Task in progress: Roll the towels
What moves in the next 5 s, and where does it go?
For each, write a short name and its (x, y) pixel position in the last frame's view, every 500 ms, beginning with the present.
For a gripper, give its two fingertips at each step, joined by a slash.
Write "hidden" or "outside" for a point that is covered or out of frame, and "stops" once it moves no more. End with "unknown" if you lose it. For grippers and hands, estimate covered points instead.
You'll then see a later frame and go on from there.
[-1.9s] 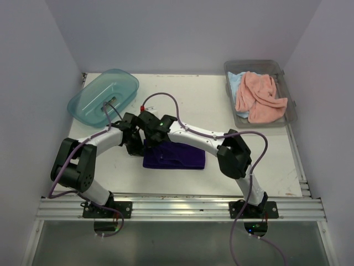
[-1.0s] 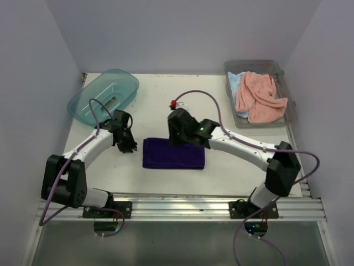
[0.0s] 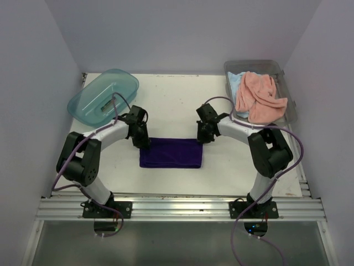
purple towel: (171, 153) (171, 154) (172, 153) (173, 152) (174, 150) (176, 146) stops
robot's left gripper: (148, 148)/(150, 147) (146, 156)/(148, 155) (150, 145)/(152, 144) (149, 129)/(151, 129) (154, 139)/(156, 139) (154, 127)/(161, 127) (152, 132)/(157, 131) (170, 168)/(173, 167) (167, 170)/(170, 170) (158, 168)/(168, 167) (162, 177)/(167, 176)
robot's right gripper: (199, 143)/(199, 143) (198, 146)/(198, 146) (192, 170)/(192, 170) (194, 157)/(195, 157) (196, 158)/(196, 158) (195, 160)/(196, 160) (185, 137)/(185, 137) (182, 138)/(182, 138) (185, 137)/(186, 138) (192, 151)/(200, 151) (193, 172)/(201, 170)

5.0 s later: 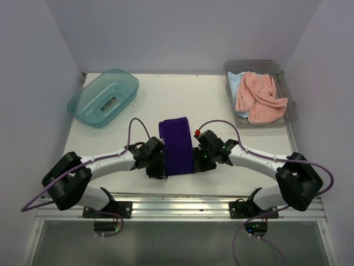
purple towel: (178, 146) (178, 146) (178, 146) (178, 146) (178, 145) (177, 142) (177, 139) stops
robot's left gripper: (163, 177)/(167, 177) (164, 176)/(168, 176) (160, 176)/(167, 174) (162, 174)/(166, 173) (165, 172)/(165, 172) (162, 162)/(162, 162) (163, 153)/(163, 153) (157, 150)/(168, 147) (163, 145)/(165, 145) (170, 146)/(171, 146) (171, 145)/(171, 145)
robot's right gripper: (193, 172)/(200, 170) (193, 172)/(198, 171) (193, 172)/(195, 171) (193, 172)/(195, 171) (196, 169)/(196, 169) (192, 157)/(192, 157) (189, 151)/(189, 151) (188, 147)/(198, 146) (189, 146)/(189, 146) stops

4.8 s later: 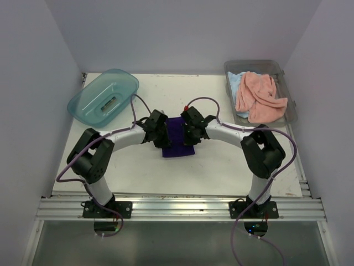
purple towel: (178, 137) (177, 137) (177, 137) (184, 146) (190, 150) (191, 150) (191, 149) (191, 148) (187, 152) (182, 157) (181, 158)
robot's left gripper: (171, 146)/(171, 146) (173, 139)/(174, 139) (166, 148)/(167, 148) (170, 146)/(170, 146) (162, 138)/(169, 137) (148, 141)/(154, 138) (147, 148)/(154, 145) (147, 148)/(154, 145) (149, 157)/(157, 151) (157, 160)/(165, 154) (163, 160)/(164, 159)
robot's right gripper: (185, 145)/(186, 145) (187, 145)/(187, 145) (187, 147)/(187, 147) (186, 158)/(186, 159) (179, 154)/(189, 151) (178, 164)/(185, 156) (179, 166)/(186, 158) (177, 164)/(184, 157) (177, 164)/(178, 164) (171, 173)/(171, 172) (168, 174)/(176, 167)

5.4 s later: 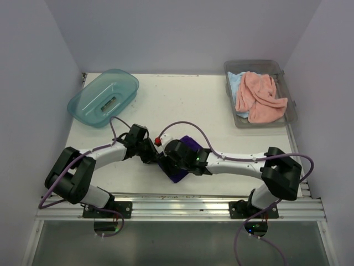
purple towel: (181, 158) (177, 160) (170, 167) (167, 169) (170, 166) (170, 164) stops
robot's left gripper: (162, 161)/(163, 160) (161, 161)/(162, 160) (147, 161)/(153, 156) (142, 160)/(150, 153) (146, 157)/(150, 153) (155, 158)/(157, 156) (158, 158)/(160, 156) stops
robot's right gripper: (163, 170)/(170, 162) (165, 170)/(165, 169) (150, 174)/(151, 174) (153, 172)/(153, 172) (156, 167)/(156, 168) (157, 165)/(158, 165) (161, 162)/(167, 161) (163, 175)/(168, 172) (169, 177)/(169, 177) (172, 174)/(179, 171) (159, 175)/(165, 168)

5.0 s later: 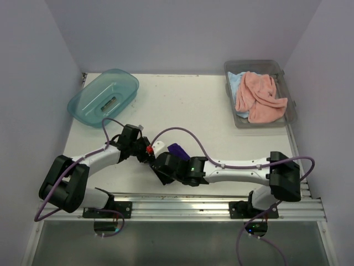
robot's left gripper: (159, 159)/(161, 158) (159, 159)/(161, 158) (157, 158)/(163, 154) (152, 152)/(159, 146) (152, 163)/(161, 155) (157, 166)/(161, 163) (156, 166)/(159, 163) stops
robot's right gripper: (159, 174)/(166, 168) (160, 177)/(169, 168) (166, 171)/(167, 171) (168, 171)/(169, 170) (167, 173)/(168, 173) (166, 174)/(167, 174) (177, 165)/(187, 162) (188, 168)/(189, 168) (184, 164)/(186, 163) (161, 168)/(172, 158) (163, 173)/(165, 170)

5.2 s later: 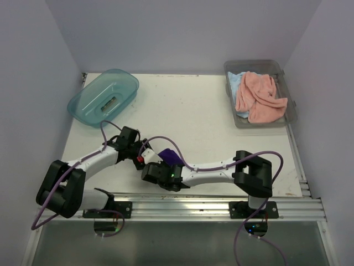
robot's left gripper: (152, 166)/(160, 161) (152, 165)/(163, 156) (156, 165)/(164, 158) (157, 164)/(163, 160) (156, 164)/(162, 160) (155, 165)/(162, 159) (154, 165)/(165, 155) (159, 164)/(168, 156) (161, 163)/(166, 159) (161, 164)/(166, 159) (158, 166)/(168, 157)
robot's right gripper: (164, 171)/(165, 171) (168, 169)/(169, 169) (164, 171)/(165, 171) (165, 171)/(173, 169) (154, 176)/(163, 168) (164, 173)/(166, 171) (169, 167)/(171, 167) (166, 169)/(167, 169) (164, 169)/(175, 165) (158, 175)/(171, 165) (170, 170)/(174, 167)

